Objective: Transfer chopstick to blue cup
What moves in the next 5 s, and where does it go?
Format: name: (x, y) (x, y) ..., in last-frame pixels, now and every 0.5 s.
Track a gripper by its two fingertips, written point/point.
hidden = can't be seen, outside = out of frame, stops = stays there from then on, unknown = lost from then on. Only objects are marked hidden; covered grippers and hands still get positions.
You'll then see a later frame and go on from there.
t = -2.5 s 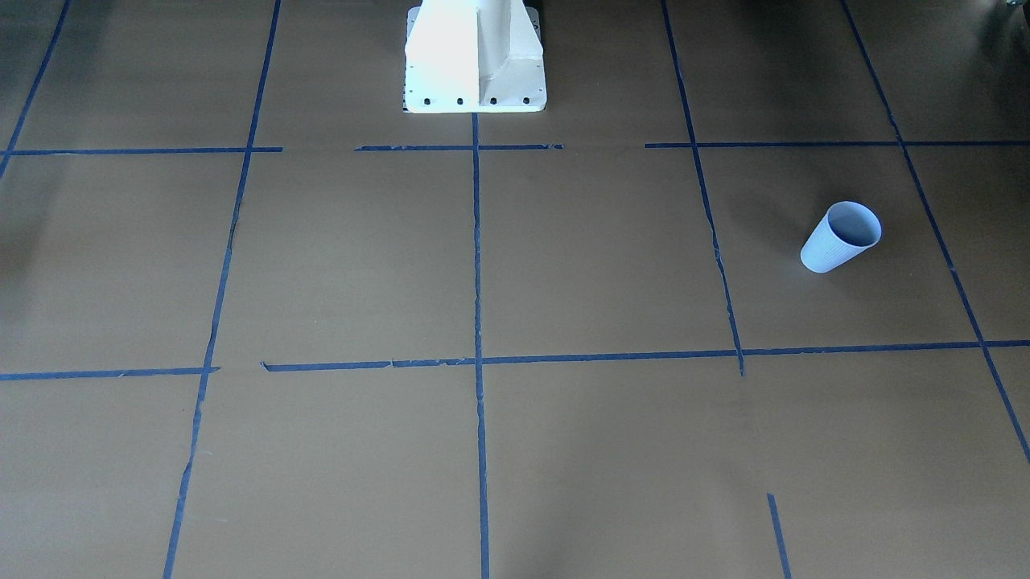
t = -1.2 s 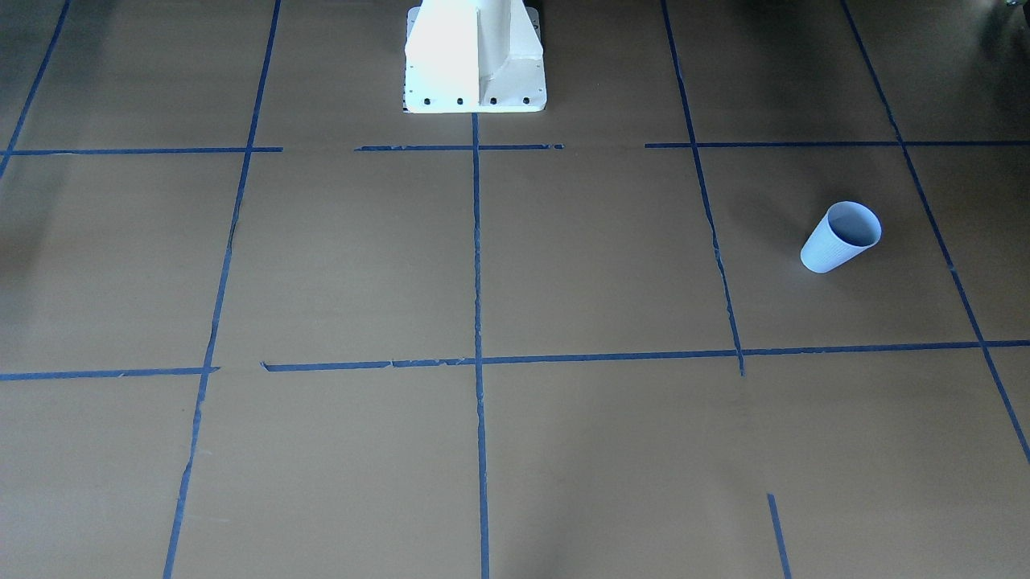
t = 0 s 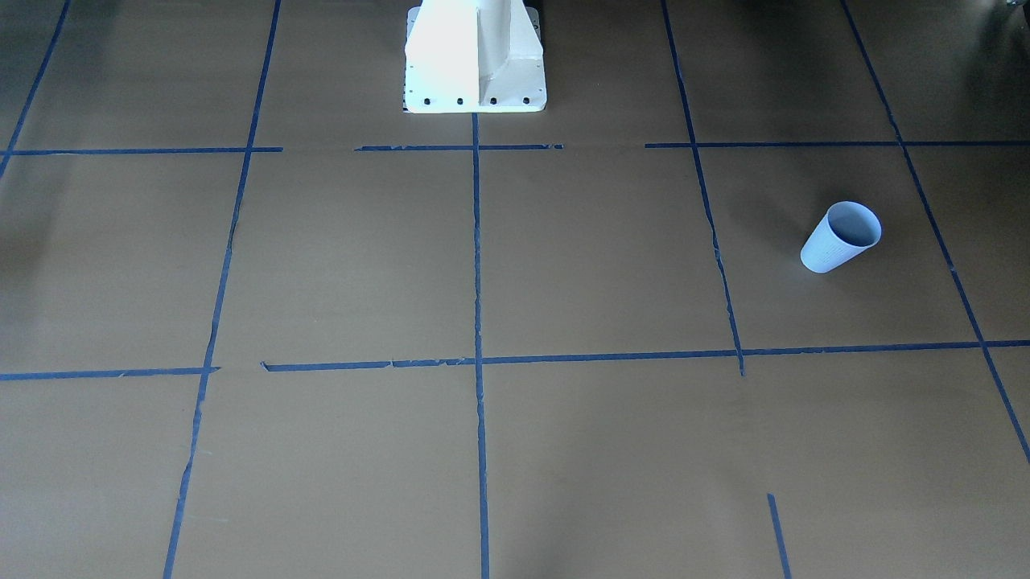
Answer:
blue cup: (840, 236) (840, 236) (840, 236) (840, 236) (839, 236) (837, 236) (784, 229) (711, 218) (639, 208) (584, 209) (536, 217)
robot's left gripper: outside (976, 208)/(922, 208) (928, 222)/(874, 224) (907, 227)/(855, 229) (897, 232)/(845, 234) (875, 240)/(844, 241) (857, 236)/(855, 236) (838, 216)/(835, 217) (701, 204)/(699, 205) (552, 221)/(549, 221) (506, 225)/(504, 225)

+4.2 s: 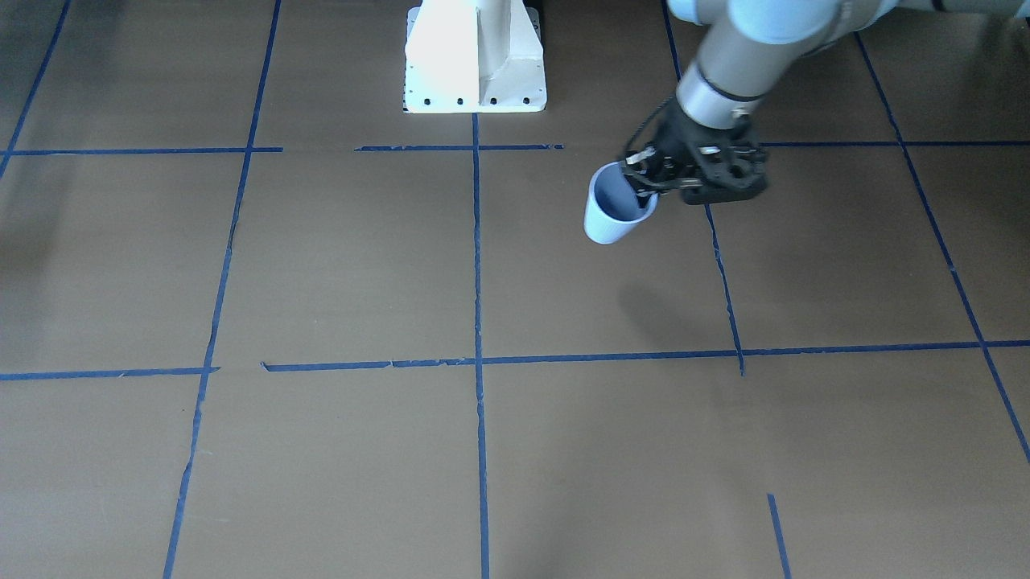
blue cup: (616, 204) (569, 212) (521, 219) (474, 226) stops
robot's left gripper: (646, 203)/(644, 203) (527, 227)/(524, 227) (504, 225)/(502, 226) (499, 225)/(497, 225) (512, 224)/(490, 224) (578, 179)/(517, 182) (692, 145)/(626, 146) (827, 166)/(755, 165) (957, 180)/(877, 177) (1025, 184)/(940, 180) outside/(945, 182)

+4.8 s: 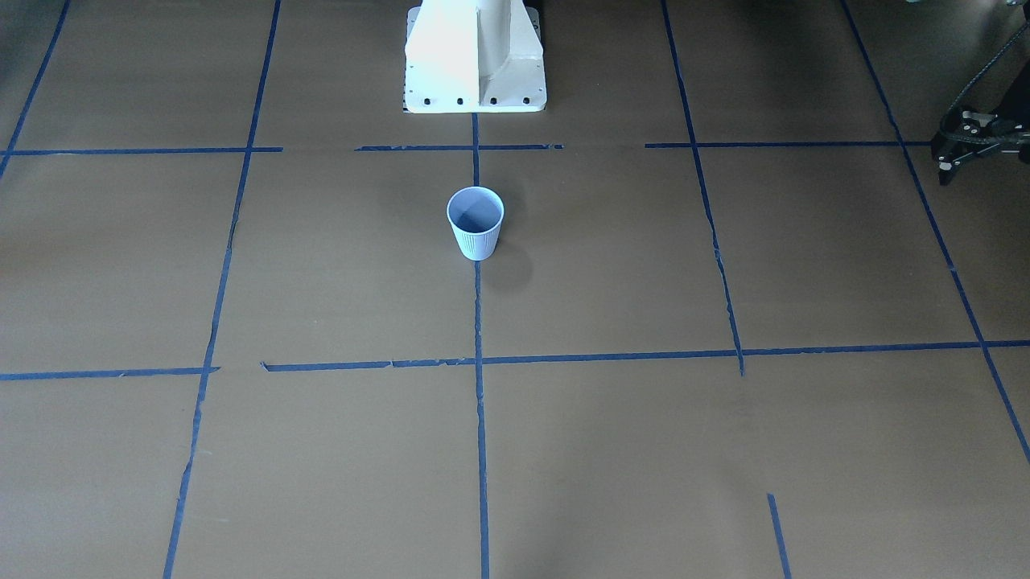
pink chopstick: hidden hidden hidden hidden hidden hidden hidden hidden hidden (428, 185) (450, 198)
robot's left gripper: (1028, 185)/(945, 181) outside/(945, 182) outside/(946, 182) outside/(946, 180) outside/(945, 178) outside/(946, 178) outside/(952, 179) outside/(968, 189) outside/(997, 203) stops
robot's right gripper: outside outside outside outside outside outside outside (6, 319)/outside (323, 254)/(314, 255) (437, 194)/(430, 195) (467, 189)/(460, 190)

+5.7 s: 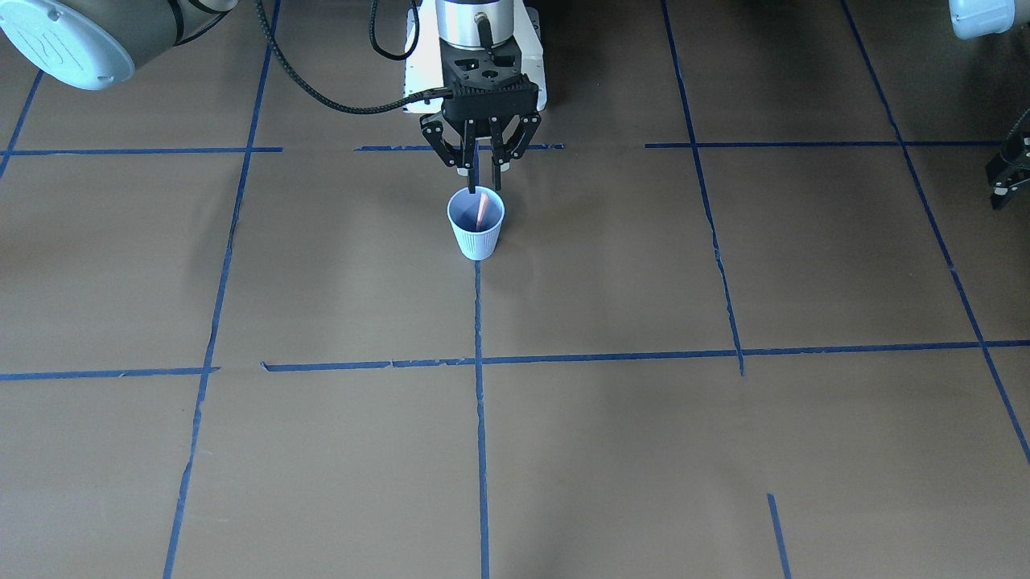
robot's left gripper: outside/(996, 203) outside/(996, 203) outside/(996, 196) outside outside outside outside outside outside outside outside
robot's right gripper: (492, 188)/(478, 190) (503, 179)/(436, 187) (352, 184)/(271, 196) (121, 212)/(26, 229) outside outside outside outside outside outside outside

